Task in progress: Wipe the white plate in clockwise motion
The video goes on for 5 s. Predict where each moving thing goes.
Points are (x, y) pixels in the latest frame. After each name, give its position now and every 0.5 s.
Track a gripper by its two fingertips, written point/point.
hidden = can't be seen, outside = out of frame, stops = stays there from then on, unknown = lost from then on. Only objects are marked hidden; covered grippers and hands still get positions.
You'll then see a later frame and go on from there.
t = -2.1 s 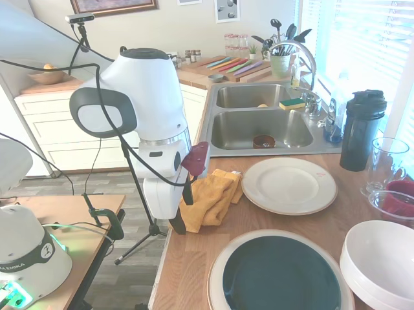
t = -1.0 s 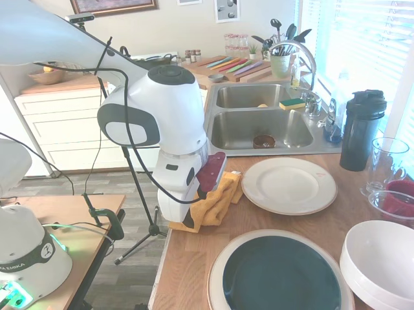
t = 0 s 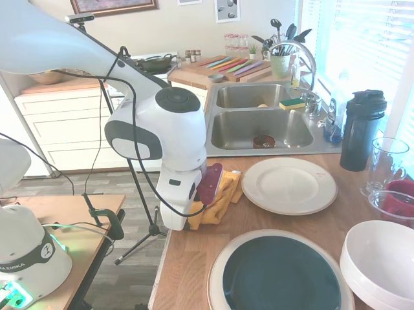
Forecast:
yellow cloth: (206, 199) (207, 198) (208, 197) (208, 194) (212, 186) (222, 170) (242, 144) (254, 151) (264, 166) (275, 171) (287, 173)
robot gripper: (188, 229)/(197, 202) (190, 226)/(196, 206) (192, 221)/(194, 212) (193, 214)/(195, 209) (202, 197)/(204, 191) (217, 170)/(218, 165) (237, 133)/(237, 129) (247, 140)/(247, 135) (255, 157)/(255, 152) (266, 166)/(266, 162) (278, 174)/(278, 169)

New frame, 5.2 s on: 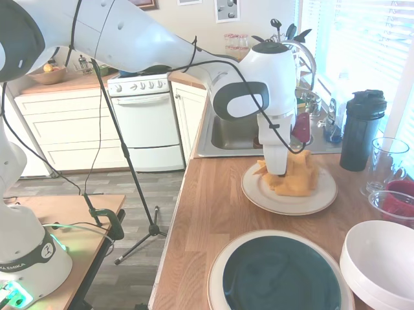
yellow cloth: (291, 174) (290, 180) (276, 182) (261, 175) (262, 167) (276, 164) (299, 169) (310, 177) (302, 184) (285, 184) (276, 176)
white plate: (289, 186) (289, 186) (287, 186) (279, 184) (275, 183) (275, 183) (282, 185) (290, 189) stops
robot gripper: (283, 177)/(283, 172) (284, 188)/(284, 183) (265, 190)/(265, 185) (246, 181)/(247, 176) (247, 173)/(248, 169) (263, 172)/(264, 167) (288, 179)/(288, 173) (298, 187)/(298, 182) (289, 194)/(289, 189) (269, 191)/(269, 186) (259, 181)/(260, 176)

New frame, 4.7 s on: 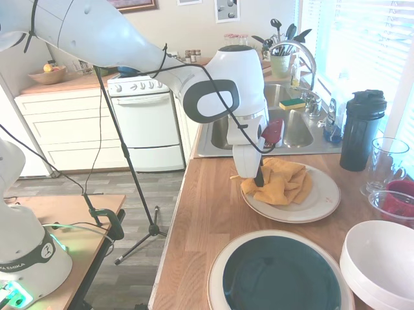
yellow cloth: (277, 181) (275, 172) (292, 170) (309, 177) (313, 187) (299, 193) (279, 190) (270, 180) (269, 174) (260, 170) (250, 166)
white plate: (291, 192) (290, 191) (290, 191) (291, 192) (294, 196) (295, 198) stops
robot gripper: (260, 187)/(261, 181) (258, 177)/(259, 172) (279, 179)/(279, 174) (295, 186)/(296, 181) (299, 196)/(300, 191) (283, 200)/(284, 194) (261, 193)/(262, 188) (251, 183)/(252, 178) (252, 175)/(253, 170) (242, 172)/(243, 167) (230, 170)/(232, 165)

